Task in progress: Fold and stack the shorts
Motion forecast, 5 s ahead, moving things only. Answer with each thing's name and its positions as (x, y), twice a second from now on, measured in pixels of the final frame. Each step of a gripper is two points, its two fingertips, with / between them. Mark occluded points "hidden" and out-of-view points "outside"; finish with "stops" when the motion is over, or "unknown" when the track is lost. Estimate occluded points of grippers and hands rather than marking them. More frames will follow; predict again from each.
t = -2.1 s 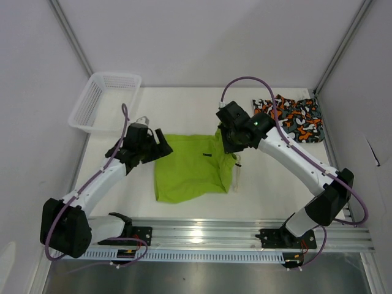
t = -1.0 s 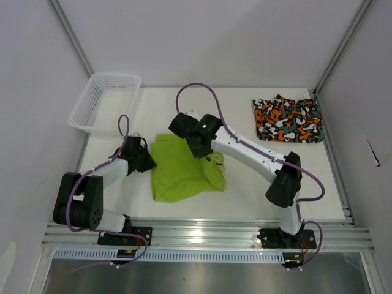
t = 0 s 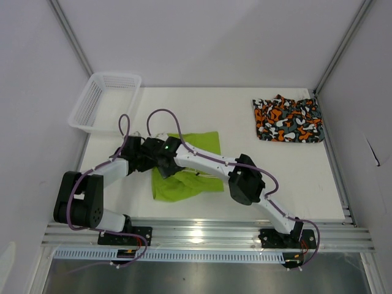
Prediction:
lime green shorts: (187, 166) (187, 166) (187, 166) (186, 167) (181, 173) (177, 175) (180, 173) (186, 170) (186, 170) (186, 170) (179, 168)
robot's left gripper: (154, 166)/(155, 165) (154, 166)/(155, 165) (154, 166)/(156, 165) (155, 166)/(157, 165) (155, 166)/(157, 165) (154, 166)/(156, 165) (152, 166)/(155, 164) (146, 163)/(158, 157) (160, 161)/(172, 157) (164, 160)/(173, 157) (172, 149)/(174, 149)
robot's right gripper: (171, 174)/(184, 167) (164, 162)/(179, 157) (176, 153)/(187, 153) (174, 163)/(182, 163) (170, 170)/(173, 170) (164, 171)/(167, 171) (163, 168)/(172, 169) (180, 154)/(195, 154) (208, 156)/(224, 159) (207, 160)/(218, 163) (204, 175)/(205, 175)

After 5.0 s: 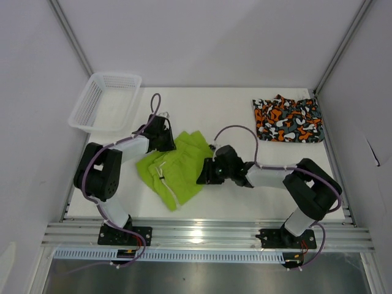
lime green shorts: (178, 168) (187, 175) (187, 175) (187, 175) (187, 175) (187, 175) (187, 174) (187, 173) (194, 168) (210, 156) (220, 144)
robot's left gripper: (173, 149)/(176, 148) (182, 147)/(193, 148) (161, 146)/(180, 144) (142, 172)/(159, 164) (146, 174)/(161, 167) (147, 178)/(162, 170) (154, 172)/(163, 167) (160, 171)/(160, 171) (166, 164)/(166, 164) (188, 147)/(188, 147) (204, 130)/(204, 130)
robot's right gripper: (197, 182)/(202, 182) (203, 188)/(221, 185) (214, 170)/(231, 170) (207, 165)/(220, 166) (209, 165)/(216, 165) (209, 166)/(215, 166) (210, 165)/(213, 165) (210, 164)/(210, 164) (215, 160)/(215, 160) (229, 147)/(229, 147) (240, 132)/(240, 132)

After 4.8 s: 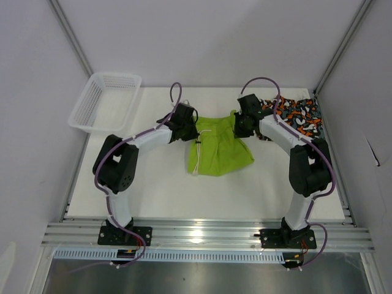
lime green shorts: (219, 145) (222, 140) (203, 147) (200, 148) (198, 148) (195, 149) (189, 151) (186, 152) stops
orange camouflage shorts: (288, 120) (288, 120) (288, 120) (288, 120) (288, 120) (285, 121) (266, 129) (261, 130) stops
robot's left gripper: (198, 137)/(198, 137) (204, 128)/(204, 128) (174, 142)/(174, 142) (172, 143)/(172, 143) (170, 143)/(170, 143) (165, 145)/(165, 145) (157, 149)/(157, 149) (148, 157)/(160, 152) (147, 163)/(162, 155) (150, 164)/(165, 156) (154, 162)/(166, 155)
robot's right gripper: (236, 137)/(236, 137) (237, 134)/(237, 134) (230, 131)/(244, 131) (251, 124)/(268, 123) (259, 126)/(270, 124) (262, 129)/(262, 129) (232, 136)/(240, 134) (211, 130)/(227, 129) (203, 142)/(217, 140) (204, 146)/(220, 143) (204, 143)/(214, 142)

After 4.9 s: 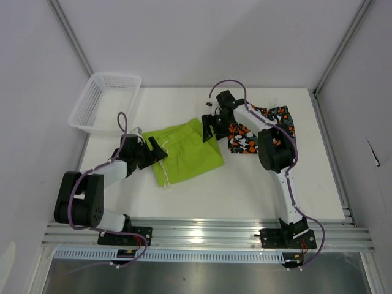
lime green shorts: (185, 152) (185, 152) (185, 152) (189, 146) (210, 133) (242, 121) (262, 122) (265, 129) (265, 128) (260, 125) (256, 128)
robot's left gripper: (153, 162)/(167, 155) (158, 159)/(165, 156) (157, 160)/(166, 155) (162, 155)/(163, 155) (187, 129)/(188, 129) (225, 118)/(226, 118) (248, 121)/(248, 121) (244, 128)/(245, 127) (243, 126)/(244, 126) (238, 122)/(239, 122) (222, 129)/(239, 124)
robot's right gripper: (204, 142)/(215, 141) (205, 146)/(208, 146) (206, 147)/(206, 147) (206, 142)/(206, 142) (227, 125)/(227, 125) (259, 113)/(259, 113) (279, 114)/(279, 114) (281, 130)/(286, 133) (285, 128)/(285, 128) (280, 125)/(280, 125) (282, 126)/(294, 132)

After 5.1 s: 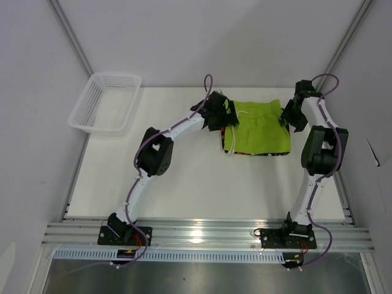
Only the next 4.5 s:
lime green shorts: (256, 128) (256, 128) (255, 127) (255, 124) (255, 124) (267, 124) (284, 124) (291, 124) stops
orange camouflage shorts: (255, 132) (255, 132) (254, 131) (254, 129) (254, 129) (265, 128) (282, 128) (288, 129) stops
robot's left gripper: (222, 129)/(238, 124) (212, 111)/(231, 107) (189, 130)/(207, 125) (176, 137)/(195, 133) (165, 141)/(183, 137) (160, 148)/(179, 144) (160, 151)/(179, 147) (157, 152)/(176, 148) (146, 158)/(165, 154) (147, 173)/(164, 170)
robot's right gripper: (283, 126)/(294, 131) (266, 102)/(275, 108) (239, 118)/(243, 124) (238, 113)/(244, 121) (216, 107)/(225, 114) (227, 120)/(236, 128) (250, 124)/(261, 131) (254, 115)/(270, 123) (248, 118)/(267, 120) (253, 160)/(271, 161)

